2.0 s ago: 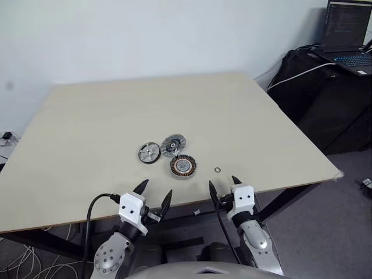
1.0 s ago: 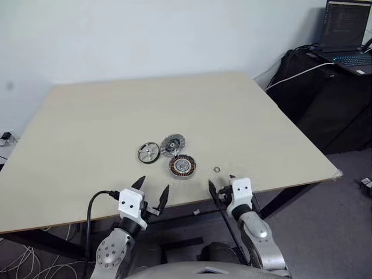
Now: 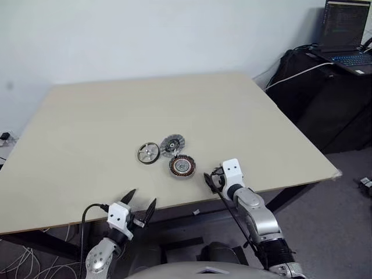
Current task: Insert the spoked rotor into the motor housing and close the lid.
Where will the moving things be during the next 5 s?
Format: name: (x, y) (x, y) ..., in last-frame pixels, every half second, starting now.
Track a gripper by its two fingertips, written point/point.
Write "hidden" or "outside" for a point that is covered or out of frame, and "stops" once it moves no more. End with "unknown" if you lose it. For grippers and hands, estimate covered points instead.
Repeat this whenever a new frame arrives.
small metal ring: (217, 170) (217, 170) (217, 170) hidden hidden hidden hidden hidden (183, 166) stops
left gripper: (136, 189)/(156, 198) (143, 183)/(165, 192) (150, 177)/(174, 188) (149, 174)/(174, 185) (148, 171)/(173, 182) (147, 175)/(171, 185) (148, 176)/(172, 186) (152, 175)/(176, 185) (146, 176)/(170, 186) stops
right gripper: (204, 173)/(221, 167) (209, 171)/(220, 167) (213, 170)/(219, 167) (196, 167)/(201, 165) (180, 165)/(184, 163) (178, 165)/(183, 163) (181, 166)/(185, 164) (174, 166)/(185, 160) (180, 167)/(186, 163) (183, 169)/(187, 166) (186, 169)/(190, 167)

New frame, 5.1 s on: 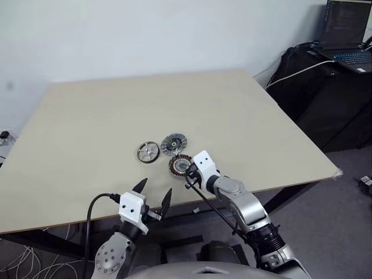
right gripper: (187, 169)/(190, 167) (186, 168)/(189, 166) (185, 167)/(188, 164) (183, 167)/(186, 164) (181, 166)/(184, 164) (179, 166)/(183, 163) (182, 166)/(185, 164) (181, 166)/(184, 164) (181, 166)/(184, 164) (181, 167)/(184, 164) (181, 162)/(184, 160)

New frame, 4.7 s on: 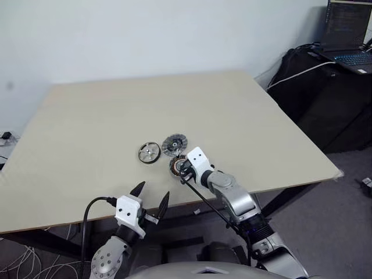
left gripper: (145, 181)/(169, 191) (147, 180)/(171, 190) (152, 177)/(178, 187) (146, 177)/(170, 186) (147, 175)/(170, 184) (148, 175)/(171, 183) (148, 177)/(172, 186) (148, 178)/(173, 187) (146, 180)/(170, 188) (128, 170)/(152, 173) (128, 165)/(144, 159)
right gripper: (181, 167)/(184, 164) (180, 159)/(184, 157) (183, 163)/(186, 161) (183, 156)/(187, 154) (179, 159)/(183, 157) (179, 164)/(183, 162) (183, 165)/(187, 163) (181, 164)/(185, 162) (182, 165)/(185, 163) (186, 162)/(189, 160) (188, 164)/(191, 162)

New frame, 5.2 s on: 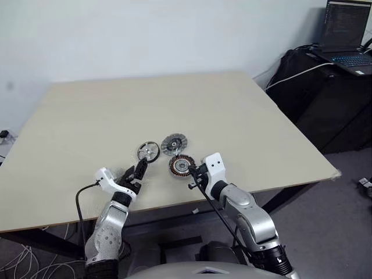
left gripper: (135, 166)/(146, 157) (141, 160)/(144, 155) (142, 158)/(144, 151) (144, 155)/(146, 148) (145, 153)/(149, 144) (148, 151)/(154, 141) (151, 149)/(158, 138) (147, 151)/(151, 142) (142, 158)/(142, 151) (139, 161)/(138, 155) (144, 157)/(147, 150)

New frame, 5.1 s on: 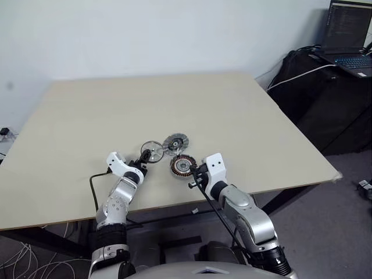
spoked rotor: (152, 152) (152, 150) (153, 149) (141, 145) (133, 137) (175, 146) (185, 158) (184, 161) (183, 163) (182, 165) (184, 169)
round ribbed motor lid: (175, 144) (175, 144) (175, 144) (175, 144) (175, 144) (175, 144) (175, 144) (175, 144) (175, 144) (175, 144) (188, 148)
left gripper: (145, 156)/(149, 149) (150, 155)/(153, 150) (153, 153)/(155, 150) (143, 150)/(145, 147) (133, 144)/(134, 141) (172, 152)/(173, 149) (182, 164)/(183, 161) (181, 165)/(183, 161) (179, 166)/(183, 159) (178, 166)/(182, 157) (173, 164)/(178, 154)
right gripper: (189, 167)/(192, 165) (189, 167)/(192, 165) (189, 167)/(192, 165) (190, 167)/(193, 165) (190, 169)/(193, 167) (191, 171)/(194, 169) (190, 171)/(193, 170) (190, 173)/(193, 171) (191, 176)/(194, 174) (191, 178)/(194, 177) (191, 179)/(194, 177)

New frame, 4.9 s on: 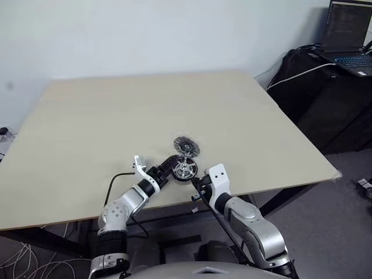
round ribbed motor lid: (187, 147) (194, 149) (194, 149) (194, 149) (194, 149) (194, 149) (194, 149) (194, 149) (193, 150) (195, 155) (190, 161)
left gripper: (174, 165)/(178, 155) (172, 162)/(178, 151) (148, 157)/(153, 156) (152, 162)/(158, 160) (157, 166)/(162, 164) (162, 170)/(166, 167) stops
right gripper: (191, 179)/(194, 177) (190, 180)/(193, 178) (188, 174)/(191, 172) (186, 175)/(190, 170) (184, 176)/(189, 168) (180, 184)/(191, 165) (186, 196)/(198, 165) (191, 195)/(201, 162) (192, 184)/(203, 158) (190, 180)/(199, 157) (184, 178)/(191, 157)

